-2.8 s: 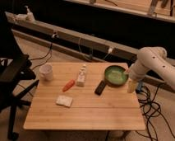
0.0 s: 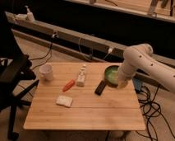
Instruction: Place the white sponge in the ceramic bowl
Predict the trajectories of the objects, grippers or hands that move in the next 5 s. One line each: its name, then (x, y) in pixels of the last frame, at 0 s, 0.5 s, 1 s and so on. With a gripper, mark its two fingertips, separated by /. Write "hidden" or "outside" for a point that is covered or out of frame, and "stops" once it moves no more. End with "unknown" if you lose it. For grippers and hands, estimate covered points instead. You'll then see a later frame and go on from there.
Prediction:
robot's right gripper: (120, 91)/(117, 80) (120, 92)/(116, 81) (111, 92)/(108, 81) (112, 94)/(107, 78) (98, 95)/(94, 77) (84, 94)/(82, 81) (84, 95)/(83, 84) (80, 96)/(79, 85) (80, 97)/(78, 87) (76, 98)/(74, 88) (70, 100)/(68, 90)

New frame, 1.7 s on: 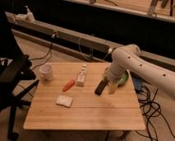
robot's right gripper: (108, 95)/(102, 77) (92, 96)/(89, 78) (84, 95)/(82, 84) (81, 95)/(79, 85) (82, 96)/(80, 85) (77, 97)/(74, 87) (75, 100)/(73, 90) (69, 100)/(67, 90) (72, 104)/(68, 88) (70, 108)/(67, 92) (69, 107)/(67, 97)

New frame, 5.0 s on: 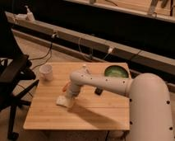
white sponge: (64, 101) (64, 102) (64, 102) (64, 103) (63, 104) (63, 104) (63, 105) (63, 105) (62, 106) stops
robot's right gripper: (69, 107)/(67, 97) (67, 106)/(66, 97) (65, 102)/(65, 98) (65, 103)/(65, 98) (64, 103)/(64, 98) (64, 104)/(63, 96) (65, 105)/(64, 96) (63, 105)/(61, 92) (63, 104)/(60, 89) (66, 109)/(63, 95) (69, 112)/(66, 101)

